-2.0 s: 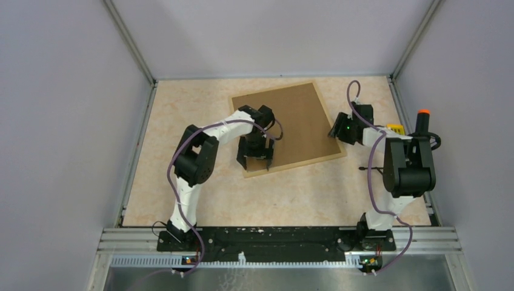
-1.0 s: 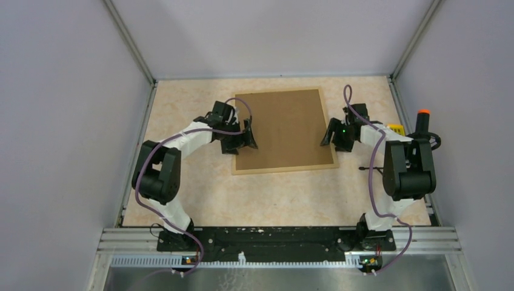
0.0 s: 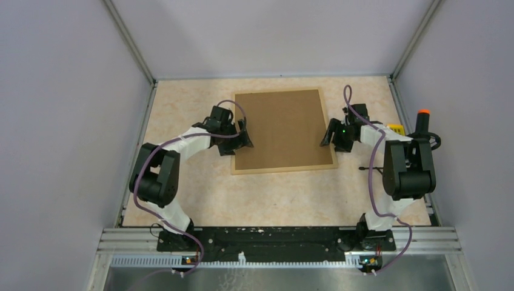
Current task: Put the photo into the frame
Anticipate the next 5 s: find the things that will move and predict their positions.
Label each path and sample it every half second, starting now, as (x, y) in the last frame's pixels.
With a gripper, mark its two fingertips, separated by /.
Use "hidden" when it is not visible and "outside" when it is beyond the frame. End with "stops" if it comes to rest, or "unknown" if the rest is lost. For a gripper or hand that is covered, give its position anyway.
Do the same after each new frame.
wooden picture frame: (281, 130) (282, 129) (276, 127) (255, 127) (255, 127) (258, 128) (274, 132) (275, 136) (275, 136) (278, 135) (285, 133)
brown backing board: (281, 130) (282, 129) (276, 127) (255, 127) (255, 127) (258, 128) (274, 132) (275, 135) (275, 135) (278, 134) (285, 129)
robot's left gripper: (236, 153)/(253, 146) (239, 152)/(258, 150) (241, 152)/(260, 153) (283, 154)/(302, 153) (224, 144)/(242, 137) (203, 145)/(217, 134) (228, 164)/(245, 157) (227, 170)/(244, 163) (231, 170)/(247, 162) (239, 169)/(251, 160) (244, 157)/(253, 148)
robot's right gripper: (321, 145)/(333, 150) (321, 142)/(333, 147) (321, 138)/(331, 143) (301, 150)/(310, 155) (305, 150)/(316, 156) (302, 152)/(315, 156) (315, 152)/(330, 156) (316, 155)/(332, 159) (316, 155)/(332, 159) (319, 154)/(335, 157) (324, 153)/(341, 156)

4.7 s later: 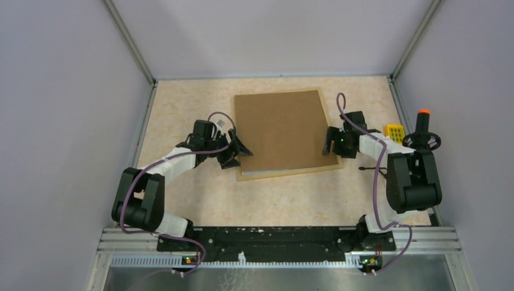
brown backing board: (283, 130) (287, 127) (289, 125) (289, 125) (289, 125) (289, 126) (290, 126) stops
robot's left gripper: (242, 163)/(253, 154) (245, 156)/(254, 146) (249, 155)/(257, 145) (250, 154)/(258, 145) (250, 154)/(258, 145) (250, 154)/(258, 145) (248, 155)/(257, 145) (219, 145)/(232, 135) (240, 163)/(251, 158) (243, 164)/(252, 160) (245, 163)/(253, 159)
robot's right gripper: (323, 153)/(339, 156) (325, 152)/(343, 155) (325, 142)/(344, 143) (280, 175)/(290, 152) (269, 172)/(270, 155) (267, 159)/(267, 153) (267, 155)/(267, 155) (272, 157)/(272, 157) stops

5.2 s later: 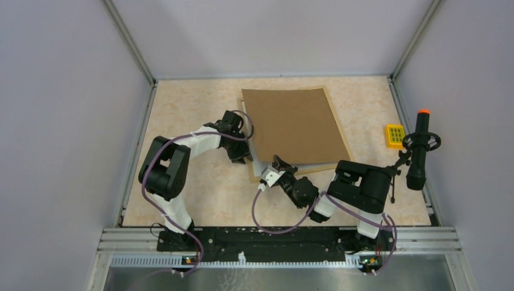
robot's left gripper: (245, 162)/(251, 159) (248, 161)/(250, 160) (247, 161)/(250, 160) (248, 160)/(250, 159) (239, 160)/(249, 156) (231, 163)/(246, 156) (242, 164)/(253, 159) (245, 160)/(252, 158) (246, 160)/(251, 158) stops

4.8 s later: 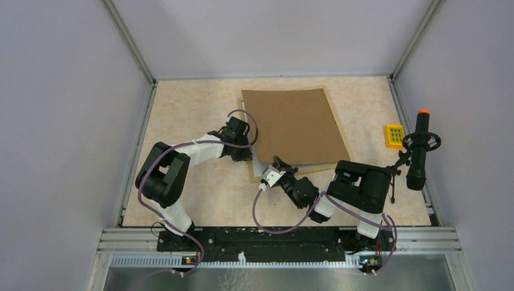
robot's left gripper: (249, 159)/(249, 159) (250, 159)/(250, 159) (247, 159)/(247, 159) (228, 162)/(238, 159) (235, 170)/(248, 164) (245, 162)/(256, 158) (247, 161)/(254, 159) (247, 161)/(253, 160) stops

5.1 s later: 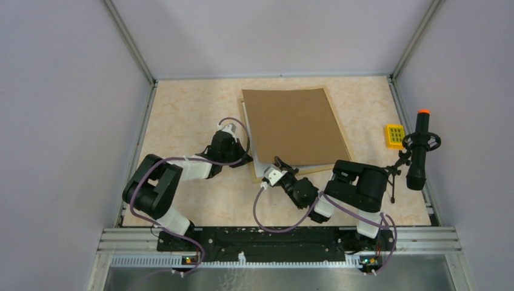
brown backing board: (294, 126) (295, 126) (295, 130) (295, 133) (295, 133) (295, 133) (295, 133) (295, 133) (295, 133) (292, 134) (287, 135)
robot's left gripper: (250, 160)/(250, 160) (240, 164)/(240, 164) (231, 152)/(237, 150) (237, 161)/(245, 157) (244, 162)/(254, 155) (245, 159)/(256, 153) (246, 160)/(256, 154) (247, 160)/(257, 154) (246, 162)/(256, 155) (239, 161)/(251, 155) (234, 159)/(247, 154)
robot's right gripper: (275, 157)/(275, 156) (276, 157)/(276, 156) (273, 163)/(279, 157) (267, 177)/(286, 160) (287, 136)/(310, 132) (314, 134)/(334, 138) (323, 127)/(343, 132) (313, 128)/(329, 133) (328, 125)/(348, 130) (321, 133)/(338, 139) (319, 135)/(336, 140)

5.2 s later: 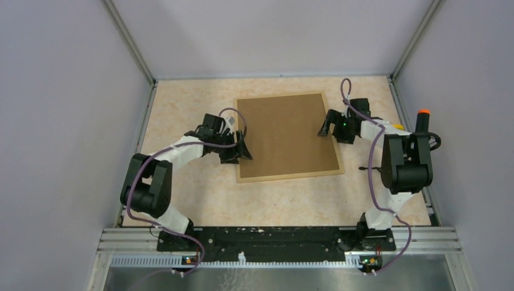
wooden picture frame: (285, 136) (284, 136) (283, 136) (284, 135) (285, 133) (285, 133) (285, 133) (285, 133) (285, 133) (279, 136) (273, 139)
brown backing board: (285, 136) (284, 136) (283, 136) (284, 135) (285, 133) (285, 133) (285, 133) (285, 133) (285, 133) (279, 136) (273, 138)
robot's left gripper: (239, 162)/(251, 158) (247, 164)/(258, 159) (241, 162)/(254, 157) (238, 163)/(252, 158) (244, 161)/(255, 154) (245, 162)/(258, 155) (245, 163)/(261, 162) (245, 162)/(261, 166) (245, 162)/(260, 167) (246, 160)/(264, 165) (230, 158)/(249, 156)
robot's right gripper: (318, 135)/(335, 141) (318, 134)/(335, 140) (316, 135)/(333, 140) (316, 135)/(333, 140) (318, 132)/(334, 136) (318, 130)/(333, 134) (319, 130)/(333, 135) (318, 130)/(333, 135) (318, 131)/(334, 137) (315, 137)/(332, 141) (308, 148)/(326, 151)

